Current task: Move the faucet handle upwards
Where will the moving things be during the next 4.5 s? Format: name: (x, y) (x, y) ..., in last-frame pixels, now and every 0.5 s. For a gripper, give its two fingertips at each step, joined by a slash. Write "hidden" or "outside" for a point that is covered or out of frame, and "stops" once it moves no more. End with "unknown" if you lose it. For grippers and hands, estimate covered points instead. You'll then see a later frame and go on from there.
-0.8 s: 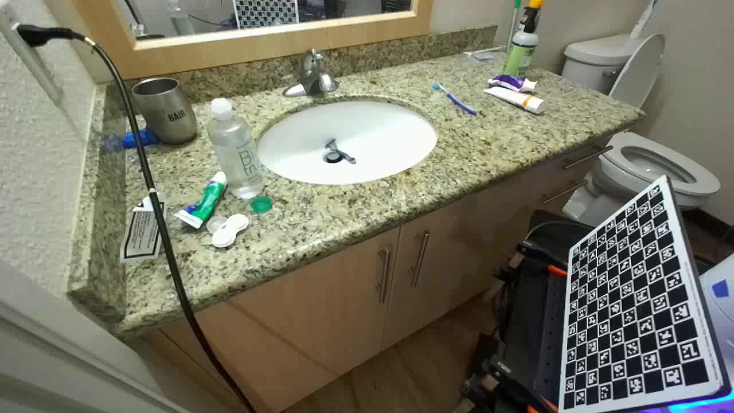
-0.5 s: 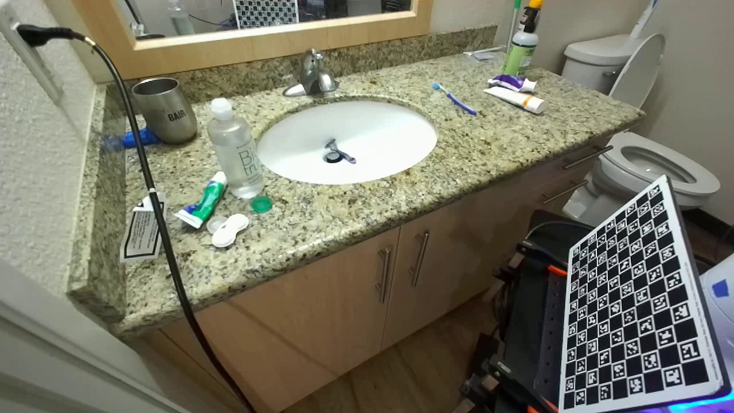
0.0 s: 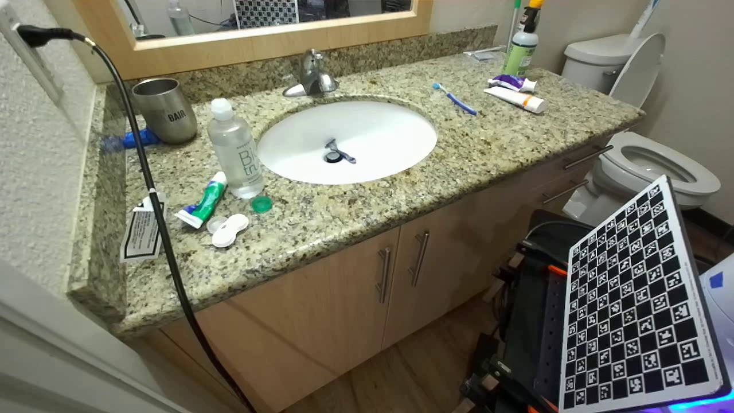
robot gripper: outside outside outside (294, 28)/(296, 26) (305, 44)/(309, 42) (314, 52)/(317, 51) (313, 59)/(316, 58) (311, 61)/(315, 60) (308, 52)/(312, 51) outside

